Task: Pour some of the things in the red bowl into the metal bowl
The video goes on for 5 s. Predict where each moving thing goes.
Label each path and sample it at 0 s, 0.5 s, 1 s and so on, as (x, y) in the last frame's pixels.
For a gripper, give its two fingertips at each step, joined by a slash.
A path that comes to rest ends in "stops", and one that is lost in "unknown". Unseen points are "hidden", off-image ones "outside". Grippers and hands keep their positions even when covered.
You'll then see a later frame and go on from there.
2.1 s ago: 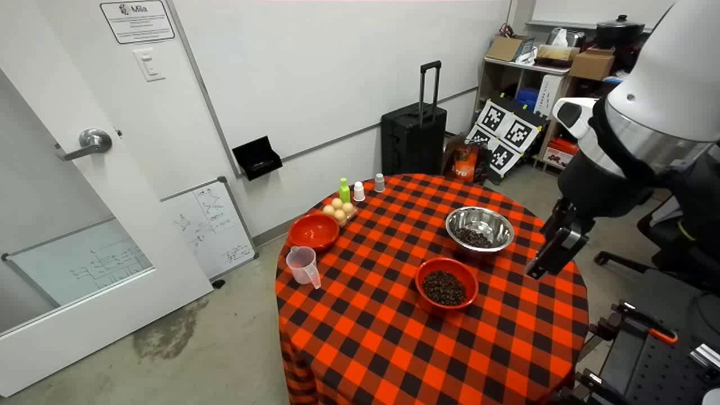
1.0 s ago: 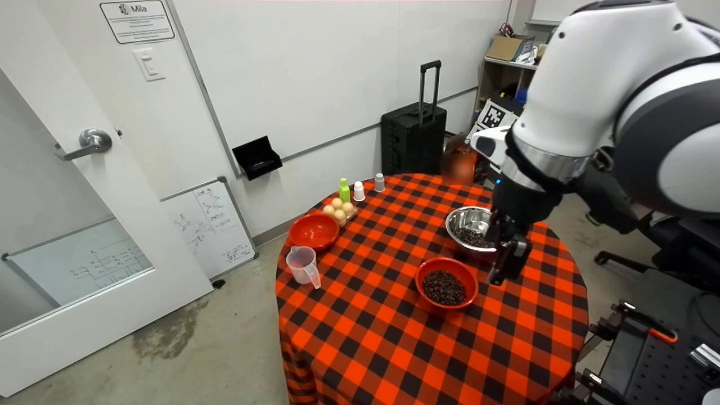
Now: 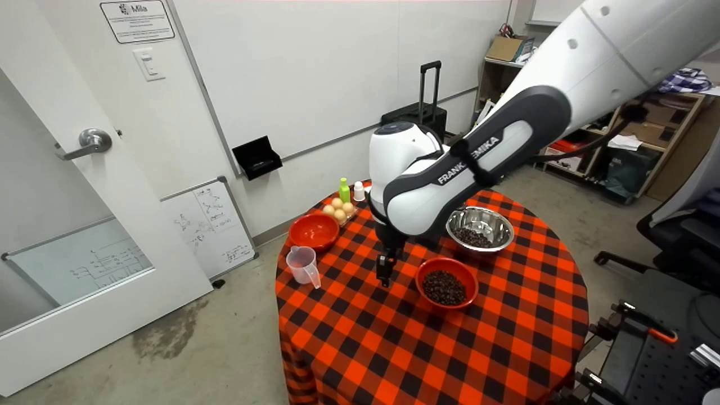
red bowl with coffee beans: (447, 286) (447, 286) (447, 286) (447, 286) (447, 286) (444, 286) (436, 286) (429, 280) (423, 273) (419, 264) (422, 249)
gripper: (399, 258)/(387, 284) (406, 257)/(390, 280) (416, 257)/(397, 280) (429, 256)/(408, 276) (429, 273)/(408, 293) (423, 290)/(406, 305) (415, 296)/(410, 300) (412, 291)/(409, 294) (408, 283)/(406, 285) (405, 278)/(404, 280) (397, 256)/(396, 258)

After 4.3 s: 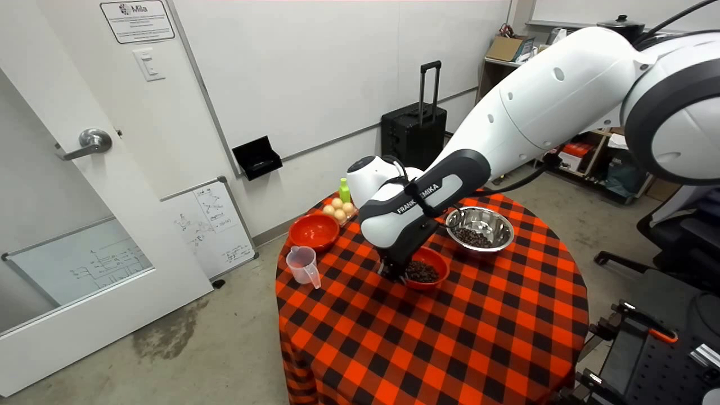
red bowl with coffee beans: (419, 269) (421, 254) (424, 239) (431, 223) (450, 202) (457, 188) (451, 191) (457, 197) (467, 204) (474, 208) (476, 206)
gripper: (406, 280)/(404, 282) (402, 266)/(400, 268) (394, 244)/(392, 245) (424, 240)/(423, 242) (452, 217)/(451, 218) (453, 191)/(452, 192) (443, 192)/(443, 193) (457, 198)/(456, 199) (472, 206)/(472, 206) (480, 208)/(480, 208) (483, 205)/(483, 205)

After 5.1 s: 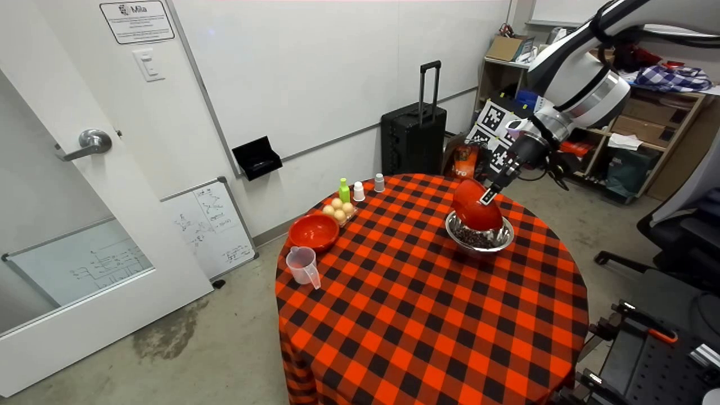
red bowl with coffee beans: (477, 206) (479, 205) (480, 205) (477, 204) (455, 198) (446, 195) (438, 209) (423, 234) (414, 241) (409, 237) (406, 240)
gripper: (484, 205)/(484, 205) (480, 203)/(480, 202) (479, 201)/(479, 200) (493, 207)/(493, 208) (463, 201)/(463, 202) (445, 197)/(445, 198) (440, 212)/(439, 214) (421, 248)/(421, 250) (410, 260)/(410, 262) (408, 251)/(407, 253) (404, 253)/(403, 255)

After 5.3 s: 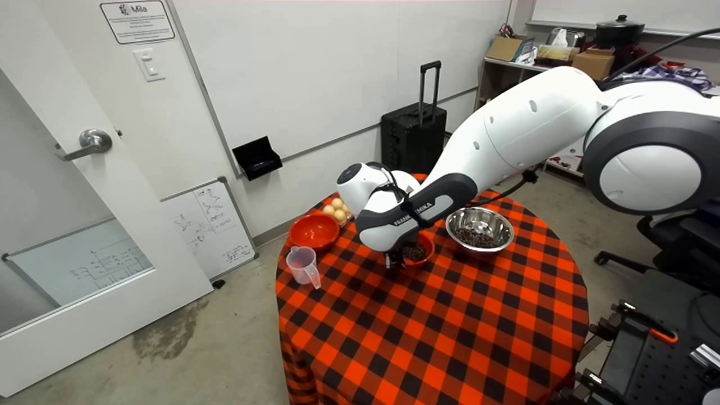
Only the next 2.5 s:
red bowl with coffee beans: (407, 249) (403, 261) (399, 271) stops
gripper: (405, 266)/(405, 268) (404, 275)/(402, 286) (381, 275)/(374, 298) (382, 240)/(373, 263) (405, 235)/(394, 259) (426, 230)/(413, 255)

